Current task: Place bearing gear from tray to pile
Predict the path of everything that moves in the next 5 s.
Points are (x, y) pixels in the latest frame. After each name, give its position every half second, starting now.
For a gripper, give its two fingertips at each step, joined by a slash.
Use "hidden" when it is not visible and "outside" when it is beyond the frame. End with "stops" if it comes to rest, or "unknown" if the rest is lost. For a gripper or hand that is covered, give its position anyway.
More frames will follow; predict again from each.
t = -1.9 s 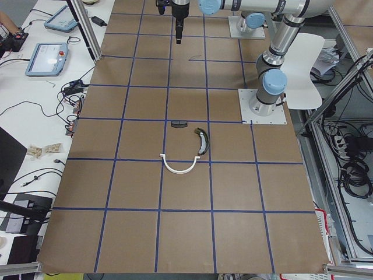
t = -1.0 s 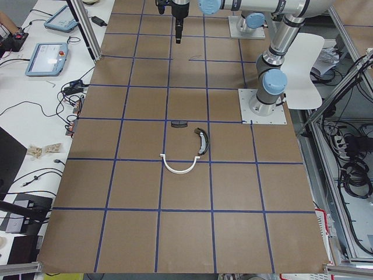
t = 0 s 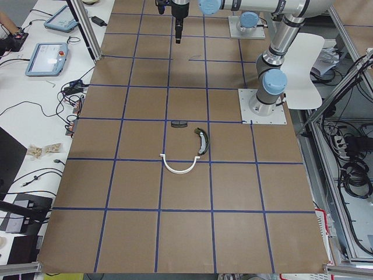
robot's right gripper: outside outside outside outside outside outside outside outside outside outside (160, 10)/(161, 8)

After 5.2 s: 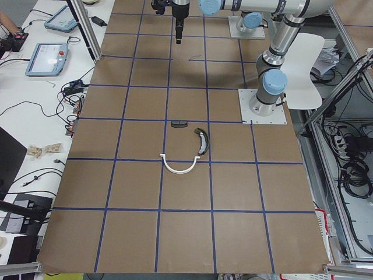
small black bearing gear: hidden (166, 44) (174, 54) (176, 58) (178, 61) (178, 61) (178, 61) (178, 62) (178, 62) (176, 62) (172, 83)
robot's left gripper: (179, 44)/(180, 33) (178, 45)/(179, 33) (178, 46)/(178, 35) (179, 52)/(179, 40) (176, 69)/(176, 58) (176, 71)/(175, 60) (182, 65)/(182, 56) (179, 67)/(180, 58) (179, 67)/(179, 60) (177, 64)/(177, 61) (169, 78)/(170, 75)
robot's right gripper: (160, 20)/(161, 18) (167, 42)/(167, 40) (175, 57)/(176, 54) (179, 59)/(180, 57) (170, 46)/(173, 38) (167, 13)/(170, 6) outside outside outside outside outside

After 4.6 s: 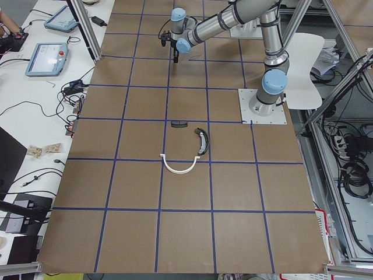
small black bearing gear: (175, 61) (171, 90) (166, 119) (167, 127) (170, 130) stops
robot's left gripper: (176, 64)/(176, 61) (168, 85)/(168, 81) (167, 117)/(168, 113) (170, 132)/(171, 128) (168, 135)/(170, 125) (164, 125)/(166, 111) (165, 92)/(166, 80) (172, 53)/(173, 41) (170, 44)/(172, 33) stops
robot's right gripper: outside outside outside outside outside outside outside outside outside outside (169, 14)/(168, 14)

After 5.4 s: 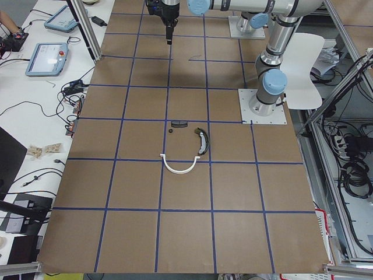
small black bearing gear: hidden (180, 53) (181, 58) (184, 66) (184, 68) (184, 68) (184, 68) (184, 68) (184, 68) (181, 70) (178, 73)
robot's left gripper: (170, 45)/(171, 33) (170, 45)/(171, 33) (169, 46)/(171, 35) (171, 58)/(172, 47) (175, 72)/(175, 61) (182, 66)/(180, 57) (188, 69)/(186, 60) (187, 71)/(185, 62) (188, 72)/(186, 65) (186, 71)/(185, 68) (180, 73)/(180, 70)
robot's right gripper: (173, 32)/(171, 32) (179, 50)/(178, 49) (184, 60)/(183, 59) (185, 61)/(179, 57) (173, 38)/(168, 31) (177, 5)/outside outside outside outside stops

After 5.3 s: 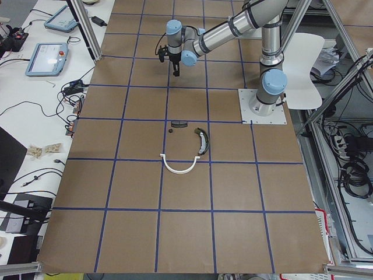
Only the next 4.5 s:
small black bearing gear: (175, 74) (172, 102) (169, 127) (167, 132) (167, 135) stops
robot's left gripper: (176, 81)/(176, 78) (175, 108)/(175, 104) (172, 127)/(173, 123) (168, 132)/(168, 128) (169, 136)/(169, 132) (167, 137)/(169, 124) (164, 115)/(166, 102) (167, 74)/(167, 61) (173, 48)/(173, 36) (175, 43)/(175, 31)

